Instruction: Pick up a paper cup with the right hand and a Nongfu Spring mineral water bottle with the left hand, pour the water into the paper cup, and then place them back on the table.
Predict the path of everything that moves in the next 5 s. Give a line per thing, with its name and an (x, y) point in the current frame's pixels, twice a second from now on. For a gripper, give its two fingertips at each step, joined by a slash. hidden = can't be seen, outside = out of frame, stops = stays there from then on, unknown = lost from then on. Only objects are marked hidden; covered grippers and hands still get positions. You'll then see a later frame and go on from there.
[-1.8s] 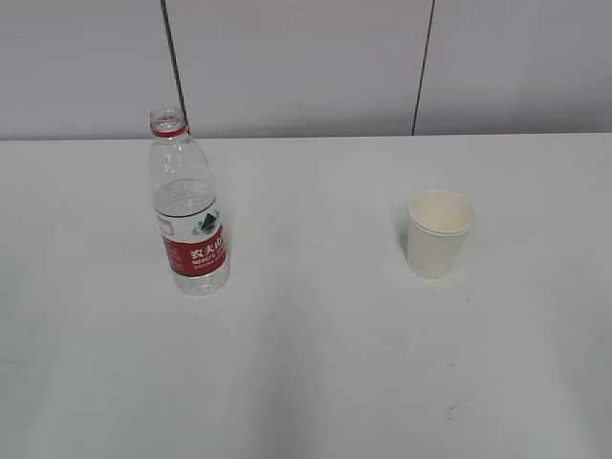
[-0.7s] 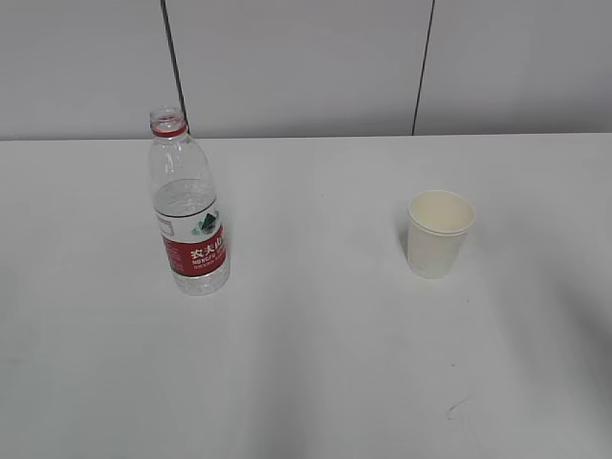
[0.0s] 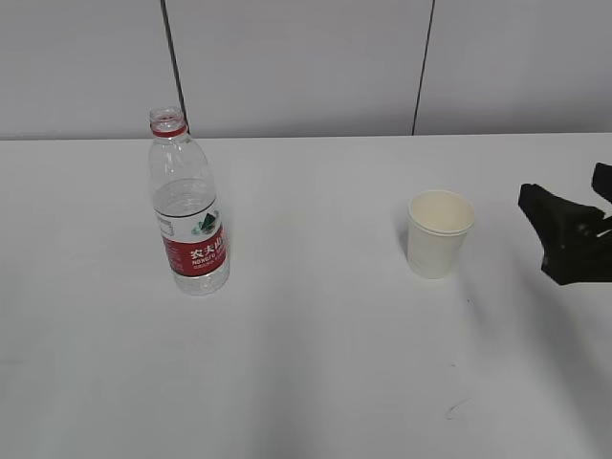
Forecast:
robot's left gripper: outside outside outside outside outside (16, 185)/(65, 204) (86, 218)/(127, 237) (104, 225)/(145, 243) (147, 227)/(194, 247) (191, 208)/(232, 223) (193, 209)/(233, 224)
robot's right gripper: (528, 191)/(589, 174) (508, 207)/(564, 194) (506, 213)/(563, 199) (506, 212)/(563, 199) (506, 212)/(563, 199) (506, 212)/(563, 199) (506, 212)/(563, 199) (505, 215)/(561, 201) (486, 253)/(538, 237) (484, 276)/(534, 260) (445, 296)/(489, 272)

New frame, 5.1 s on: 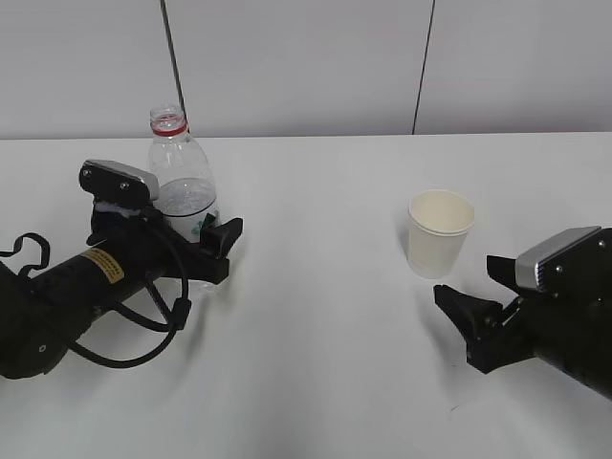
white paper cup: (439, 233) (439, 233) (439, 233) (436, 228) (433, 224) (418, 229) (371, 256) (340, 266) (325, 272) (322, 275) (319, 271)
robot's left gripper: (193, 209)/(233, 224) (194, 209)/(233, 224) (194, 209)/(232, 224) (194, 209)/(232, 224) (195, 209)/(232, 224) (204, 212)/(235, 226) (208, 211)/(233, 225) (213, 208)/(236, 228) (203, 196)/(222, 221) (195, 177)/(211, 205) (192, 173)/(205, 202)
robot's right gripper: (443, 293)/(486, 269) (437, 268)/(482, 254) (424, 257)/(466, 246) (411, 248)/(451, 239) (409, 239)/(446, 231) (401, 244)/(431, 234) (355, 275)/(378, 257) (317, 279)/(336, 259) (312, 294)/(329, 271) (311, 296)/(327, 274) (307, 292)/(321, 268)

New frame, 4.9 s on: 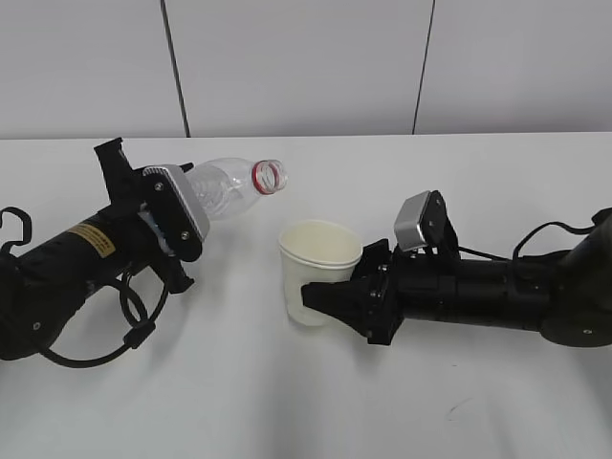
white paper cup: (319, 272) (316, 270) (308, 277) (304, 284) (305, 283) (306, 282) (307, 283) (307, 285) stops
robot's left gripper: (192, 174)/(206, 202) (189, 168)/(201, 196) (190, 167)/(199, 196) (190, 167)/(197, 196) stops
robot's right gripper: (307, 292)/(322, 268) (306, 295)/(319, 270) (300, 298)/(313, 272) (297, 307)/(311, 280) (299, 304)/(314, 278) (299, 305)/(314, 279) (301, 306)/(316, 280) (301, 309)/(315, 283) stops

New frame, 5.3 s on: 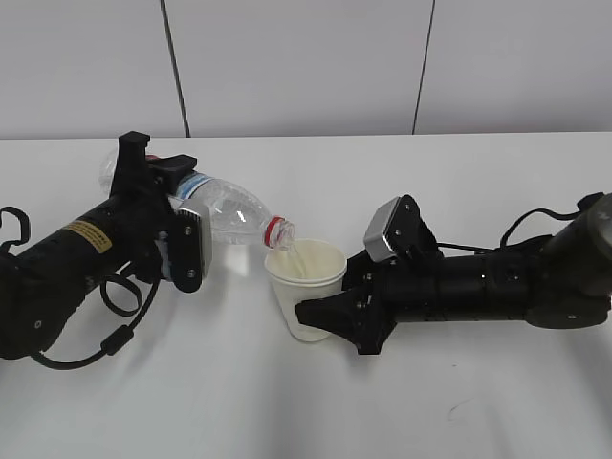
clear water bottle with red label: (190, 199) (190, 199) (190, 199) (190, 199) (190, 198) (190, 196) (190, 194) (183, 189) (168, 178) (156, 164) (152, 161)
white paper cup: (306, 289) (306, 290) (307, 290) (307, 291) (307, 291) (305, 290) (307, 281) (311, 259) (326, 226) (361, 197) (396, 193)
robot's left gripper: (192, 167)/(194, 194) (192, 167)/(194, 194) (192, 166)/(194, 193) (192, 166)/(194, 193) (192, 166)/(194, 193) (192, 165)/(194, 192) (191, 163)/(195, 191) (185, 163)/(199, 191) (173, 166)/(198, 185) (160, 169)/(188, 178) (159, 169)/(187, 177)
robot's right gripper: (301, 311)/(315, 284) (301, 312)/(315, 285) (301, 312)/(316, 285) (302, 313)/(316, 286) (302, 313)/(316, 286) (301, 313)/(315, 285) (301, 303)/(316, 277) (300, 282)/(317, 257) (313, 244)/(335, 225) (342, 215)/(367, 202) (382, 200)/(412, 192)

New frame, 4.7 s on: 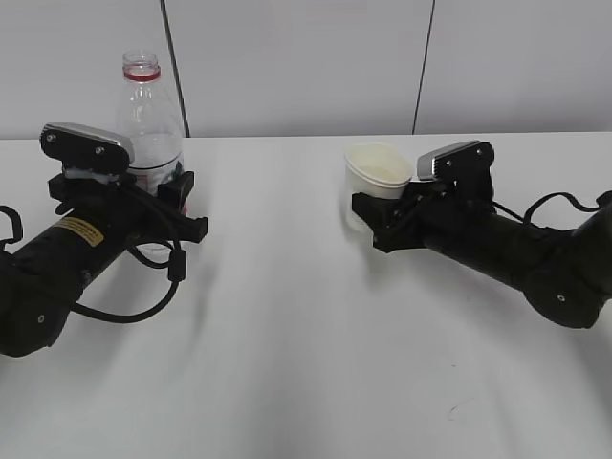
clear water bottle with red label: (153, 161) (151, 161) (151, 161) (150, 161) (153, 163) (157, 168) (160, 173) (162, 179) stops
white paper cup: (376, 186) (406, 197) (408, 199) (411, 202) stops
robot's left gripper: (160, 169)/(188, 177) (159, 169)/(187, 177) (158, 169)/(186, 177) (158, 170)/(186, 177) (158, 169)/(186, 177) (159, 176)/(186, 182) (173, 189)/(199, 193) (168, 188)/(205, 194) (153, 187)/(198, 194) (125, 208)/(173, 217) (99, 226)/(149, 236)
robot's right gripper: (359, 201)/(386, 191) (387, 212)/(417, 204) (393, 218)/(423, 211) (388, 219)/(427, 210) (394, 237)/(433, 228) (412, 232)/(454, 222) (420, 232)/(462, 222) (422, 241)/(465, 230) (429, 240)/(473, 229) (435, 264)/(479, 253) (451, 256)/(498, 245)

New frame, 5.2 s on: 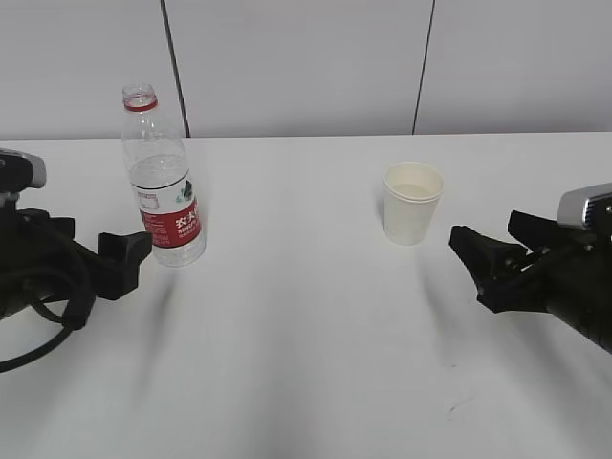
robot's left gripper: (85, 231)/(137, 241) (78, 267)/(130, 276) (51, 289)/(105, 297) outside/(9, 351) outside outside outside stops
robot's right gripper: (458, 235)/(506, 224) (465, 238)/(515, 233) (551, 276)/outside (591, 365)/outside (592, 364)/outside outside outside outside outside outside outside

